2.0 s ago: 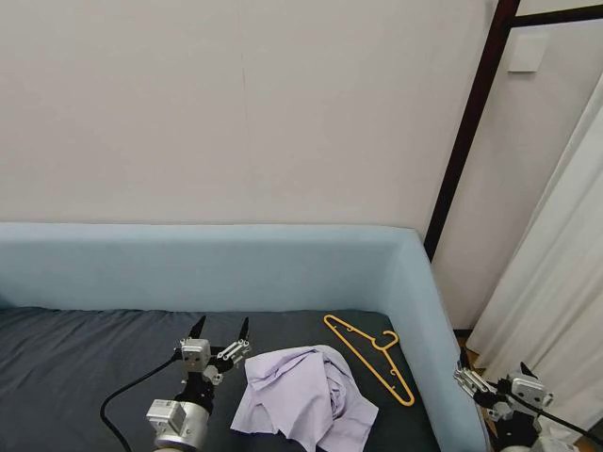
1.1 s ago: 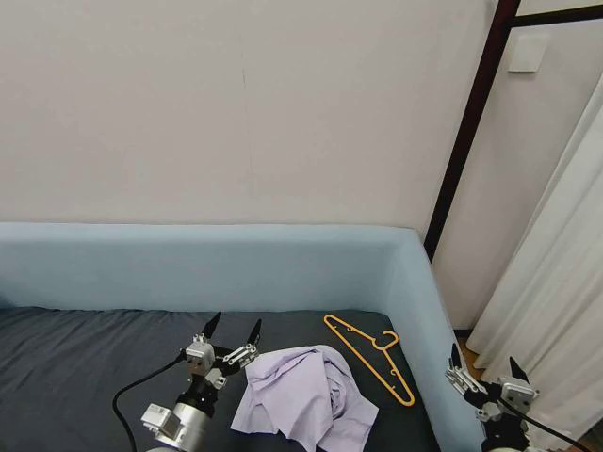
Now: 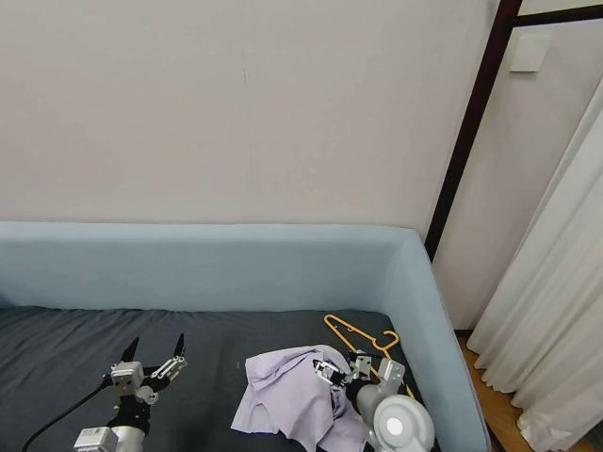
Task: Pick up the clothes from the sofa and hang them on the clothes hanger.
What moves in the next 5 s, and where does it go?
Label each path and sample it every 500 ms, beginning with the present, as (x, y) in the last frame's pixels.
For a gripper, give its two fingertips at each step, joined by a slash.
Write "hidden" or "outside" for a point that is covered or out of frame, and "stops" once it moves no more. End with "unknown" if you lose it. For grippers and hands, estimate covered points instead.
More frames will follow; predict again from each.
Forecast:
lavender shirt: (304, 396) (304, 396) (304, 396) (303, 395) (301, 377) (318, 354) (334, 315) (357, 265) (382, 234) (353, 319) (330, 386)
robot's left gripper: (138, 341)/(180, 336) (134, 344)/(176, 339) (139, 346)/(181, 341) (138, 347)/(180, 342) (141, 348)/(182, 343) (141, 345)/(183, 341) (141, 344)/(182, 340) (135, 342)/(176, 337) (135, 339)/(176, 334) (131, 344)/(172, 338) (116, 350)/(159, 343)
robot's right gripper: (344, 376)/(317, 362) (353, 390)/(325, 376) (347, 398)/(332, 390) (337, 389)/(337, 389) (334, 334)/(334, 334) (354, 272)/(353, 272) (375, 208)/(375, 208) (399, 131)/(399, 131) (470, 7)/(470, 7) (313, 262)/(313, 262) (298, 364)/(291, 366)

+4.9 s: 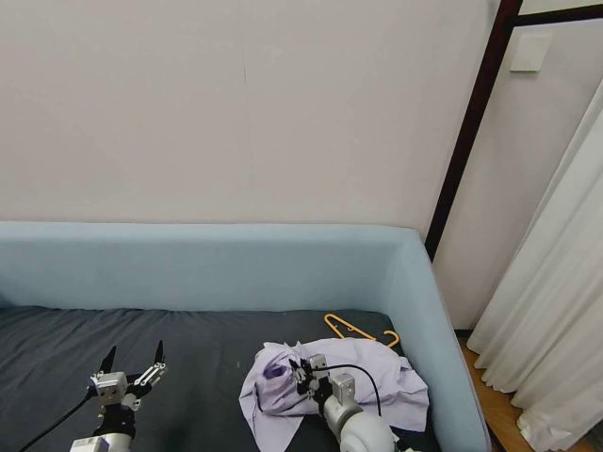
lavender shirt: (330, 386) (329, 386) (328, 386) (328, 386) (328, 386) (328, 386) (328, 386) (325, 383) (314, 368) (301, 351) (284, 327)
robot's left gripper: (116, 349)/(159, 343) (126, 351)/(168, 346) (126, 353)/(167, 351) (181, 352)/(212, 372) (235, 372)/(237, 412) (264, 394)/(259, 432) (263, 411)/(260, 426) (272, 373)/(272, 373) (264, 280)/(264, 280) (266, 258)/(266, 258) (254, 238)/(254, 238)
robot's right gripper: (297, 356)/(292, 357) (303, 354)/(284, 362) (307, 377)/(277, 388) (317, 360)/(286, 365) (362, 306)/(332, 303) (368, 311)/(337, 308) (368, 314)/(337, 312) (373, 318)/(342, 315) (382, 317)/(350, 314) (374, 313)/(342, 317) (373, 313)/(342, 316)

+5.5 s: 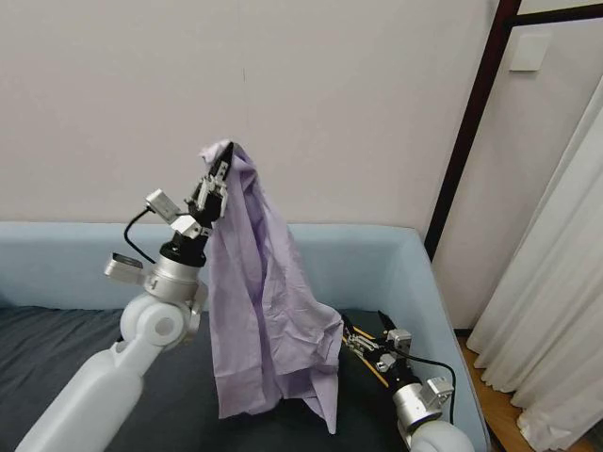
lavender shirt: (268, 303) (276, 361) (276, 392) (270, 399) (266, 400) (265, 400) (265, 400) (265, 400) (265, 400) (265, 400) (270, 398)
robot's left gripper: (231, 152)/(231, 152) (257, 218)/(257, 218) (308, 327)/(308, 327) (240, 365)/(255, 371) (219, 356)/(250, 363) (153, 338)/(187, 343) (133, 326)/(170, 327) stops
robot's right gripper: (378, 314)/(346, 316) (376, 317)/(344, 319) (376, 321)/(345, 323) (368, 335)/(336, 339) (357, 350)/(326, 360) (322, 378)/(291, 390) (298, 402)/(270, 394) (286, 409)/(268, 404) (291, 417)/(274, 411) (281, 411)/(278, 410) (281, 400)/(281, 400)

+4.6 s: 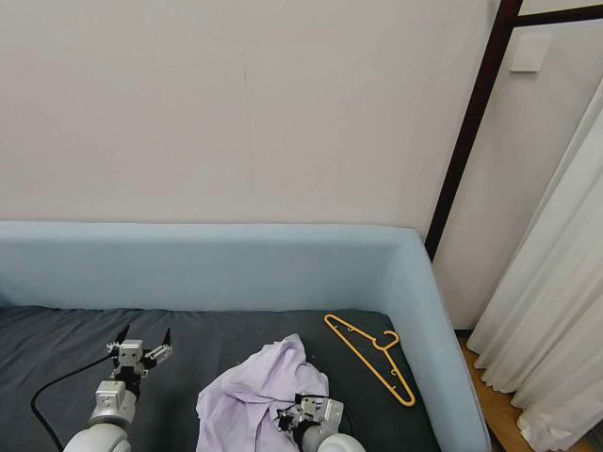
lavender shirt: (265, 400) (271, 398) (278, 396) (284, 398) (291, 401) (296, 403) (297, 403) stops
robot's left gripper: (130, 328)/(168, 330) (134, 327)/(171, 329) (146, 328)/(182, 329) (144, 332)/(181, 332) (147, 336)/(183, 337) (150, 337)/(185, 338) (154, 335)/(189, 337) (147, 334)/(182, 336) (138, 336)/(174, 337) (141, 337)/(177, 338) (146, 334)/(181, 335)
robot's right gripper: (280, 411)/(280, 411) (282, 398)/(282, 398) (314, 344)/(314, 344) (308, 258)/(308, 258) (317, 266)/(317, 266) (333, 359)/(333, 359) (381, 347)/(371, 353) (337, 387)/(308, 390) (331, 393)/(300, 393) (329, 397)/(312, 398) (324, 382)/(324, 382)

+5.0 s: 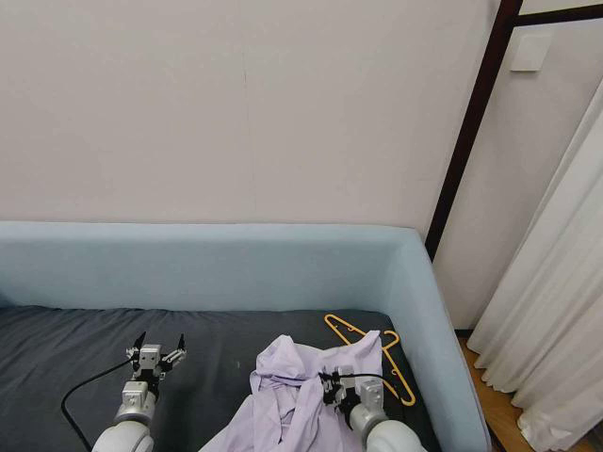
lavender shirt: (300, 399) (280, 373) (288, 388) (297, 403) (298, 403) (298, 403) (298, 403) (298, 403) (292, 397) (290, 374) (290, 373)
robot's left gripper: (146, 334)/(181, 335) (143, 335)/(179, 336) (146, 338)/(181, 338) (155, 337)/(189, 337) (147, 339)/(182, 339) (148, 339)/(183, 340) (151, 342)/(186, 343) (147, 345)/(183, 346) (158, 340)/(192, 341) (208, 332)/(233, 356) (235, 361)/(256, 391)
robot's right gripper: (324, 382)/(324, 382) (300, 278)/(300, 278) (313, 299)/(313, 299) (381, 412)/(370, 416) (392, 380)/(365, 397) (369, 352)/(352, 382) (358, 357)/(353, 384) (352, 368)/(351, 371) (331, 345)/(331, 346) (316, 270)/(316, 270) (310, 266)/(310, 266)

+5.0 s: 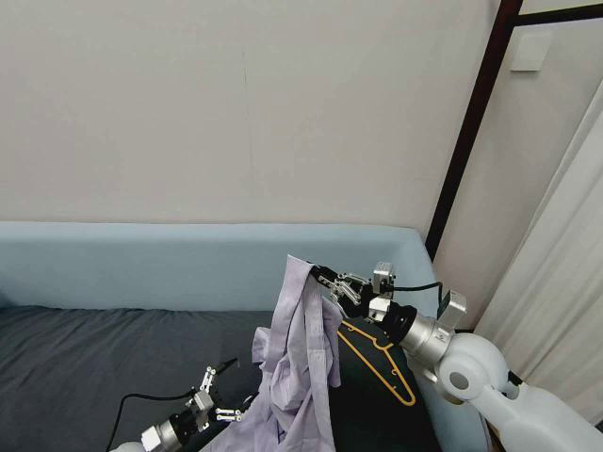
lavender shirt: (290, 373) (289, 373) (289, 373) (287, 367) (284, 357) (280, 352) (270, 363) (280, 374) (284, 372) (288, 370) (289, 371)
robot's left gripper: (235, 361)/(256, 391) (258, 367)/(271, 390) (258, 354)/(268, 378) (267, 357)/(270, 364) (251, 368)/(251, 368) (198, 266)/(198, 266) (142, 209)/(142, 209) (224, 343)/(224, 343) (219, 363)/(219, 363) (199, 353)/(206, 361) (223, 359)/(238, 396)
robot's right gripper: (310, 266)/(310, 266) (307, 267)/(307, 267) (307, 267)/(307, 267) (308, 268)/(308, 268) (320, 259)/(320, 259) (354, 196)/(354, 196) (362, 177)/(362, 177) (329, 292)/(329, 292) (334, 277)/(334, 277) (329, 259)/(329, 259) (325, 263)/(325, 263)

